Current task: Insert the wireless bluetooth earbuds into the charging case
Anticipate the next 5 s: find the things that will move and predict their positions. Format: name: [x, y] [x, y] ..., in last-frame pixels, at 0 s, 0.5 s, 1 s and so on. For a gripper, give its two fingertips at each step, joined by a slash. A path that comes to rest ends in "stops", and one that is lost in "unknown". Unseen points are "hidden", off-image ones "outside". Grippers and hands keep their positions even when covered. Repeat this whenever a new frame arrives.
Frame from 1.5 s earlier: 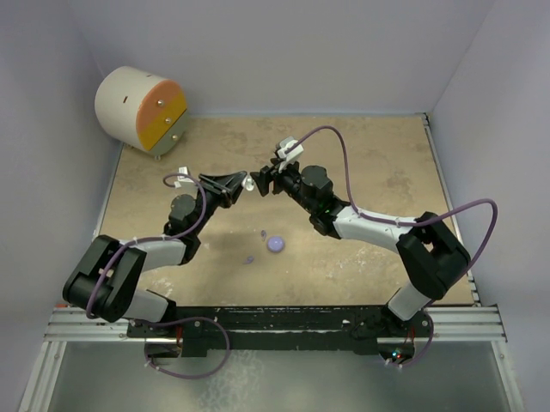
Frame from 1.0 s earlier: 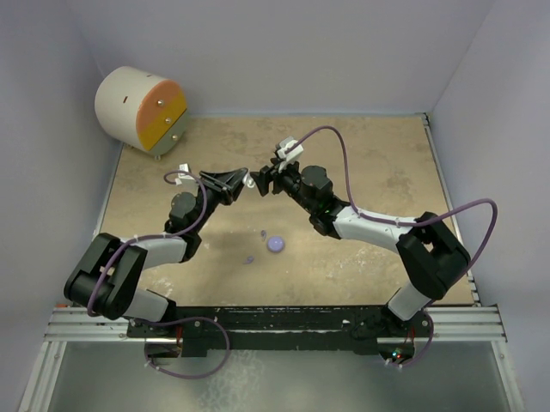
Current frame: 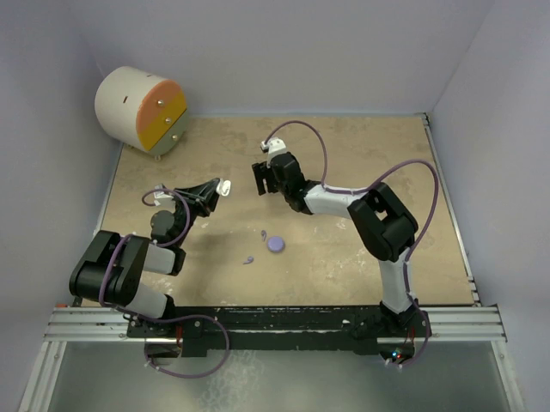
robot's right gripper: [258, 180]/[277, 173] [255, 179]/[275, 172] [253, 176]/[272, 168] [251, 182]/[267, 173] [248, 187]/[263, 177] [248, 192]/[260, 181] [255, 203]/[266, 190] [265, 194]/[280, 183] [253, 203]/[270, 192] [255, 199]/[273, 190] [270, 188]/[289, 181]

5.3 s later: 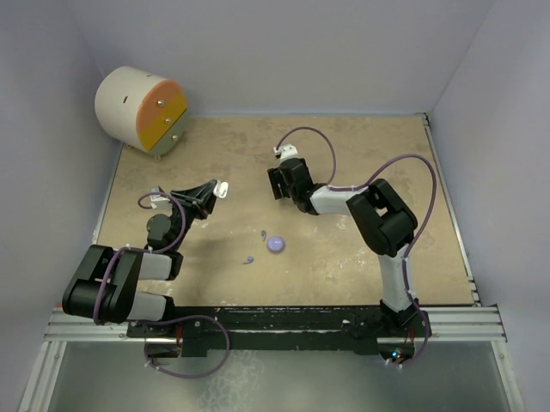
robot's right gripper: [277, 186]/[297, 179] [292, 182]/[311, 177] [283, 179]/[300, 171] [278, 181]/[293, 171] [276, 188]/[289, 178] [274, 188]/[285, 179] [270, 189]/[280, 181] [270, 188]/[279, 181] [275, 185]/[283, 179] [277, 183]/[282, 180] [277, 181]/[278, 181]

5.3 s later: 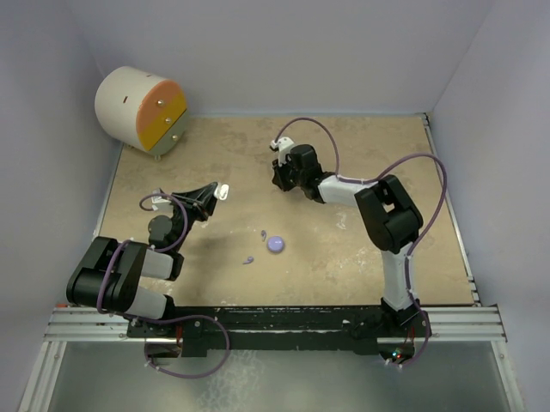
white charging case: [222, 191] [223, 192] [225, 194] [235, 195] [236, 193] [226, 187] [220, 186] stops
white earbud: hidden hidden hidden [273, 197] [267, 232] hidden hidden hidden hidden [284, 214] [286, 214]
robot's left gripper: [218, 187]/[216, 183] [218, 187]/[217, 184] [222, 189]/[220, 186] [237, 191]/[235, 188] [234, 188]/[232, 185] [219, 179]/[217, 176] [216, 181]/[214, 178] stops
robot's right gripper: [274, 180]/[276, 179] [272, 174]/[273, 173] [268, 165]/[270, 164] [269, 163]/[269, 163] [276, 179]/[281, 176] [258, 218]/[269, 209] [259, 242]/[278, 229] [266, 244]/[287, 231] [273, 227]/[297, 217] [283, 213]/[308, 204] [285, 194]/[310, 186]

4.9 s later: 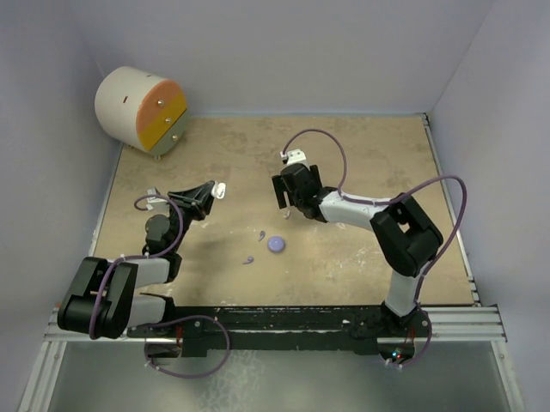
robot's right gripper: [284, 195]/[309, 188] [291, 205]/[317, 197] [294, 217]/[318, 209] [288, 216]/[313, 208] [281, 211]/[305, 203] [266, 211]/[289, 202] [261, 207]/[284, 197] [249, 211]/[269, 197] [246, 212]/[265, 197] [248, 212]/[266, 198] [249, 215]/[267, 202]

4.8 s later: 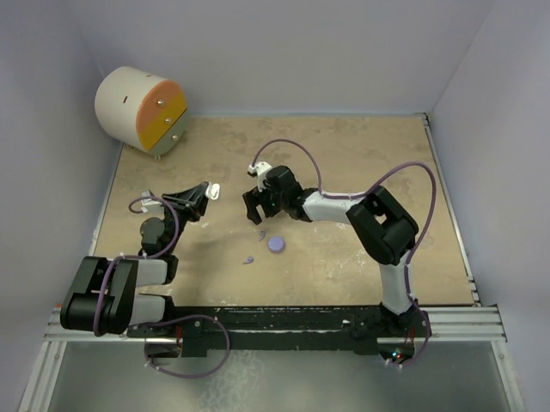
white charging case: [212, 191] [211, 190] [211, 190] [211, 190] [211, 190] [211, 190] [211, 191] [211, 191] [215, 187] [225, 184] [236, 182]
robot's left gripper: [209, 186]/[207, 183] [208, 185]/[206, 182] [207, 185]/[205, 182] [207, 185]/[205, 182] [207, 186]/[205, 183] [208, 186]/[206, 183] [208, 187]/[206, 183] [208, 187]/[206, 184] [209, 184]/[207, 181] [226, 175]/[224, 172] [235, 176]/[234, 173]
robot's right gripper: [249, 215]/[267, 202] [252, 218]/[270, 205] [259, 223]/[278, 211] [264, 214]/[280, 205] [269, 212]/[280, 204] [267, 209]/[274, 204] [269, 209]/[271, 207] [261, 205]/[263, 203] [246, 167]/[248, 165] [251, 172]/[252, 170] [250, 176]/[251, 174]

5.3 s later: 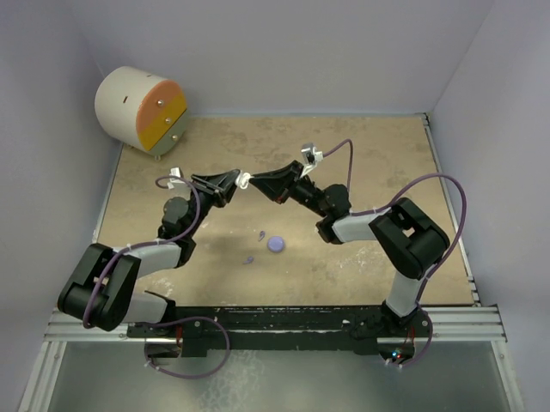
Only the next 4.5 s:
white charging case: [243, 180] [247, 182] [250, 184] [252, 186] [254, 187] [256, 188] stops
white earbud: [249, 176] [251, 177] [254, 179] [257, 181] [259, 182] stops
robot's left gripper: [239, 174]/[239, 171] [245, 177]/[244, 174] [247, 178]/[246, 175] [249, 179]/[248, 176] [251, 181]/[251, 178] [254, 183]/[254, 180] [256, 181]/[256, 178] stops
robot's right gripper: [251, 178]/[251, 176] [252, 177]/[253, 176] [255, 179]/[256, 178] [260, 180]/[261, 179] stops

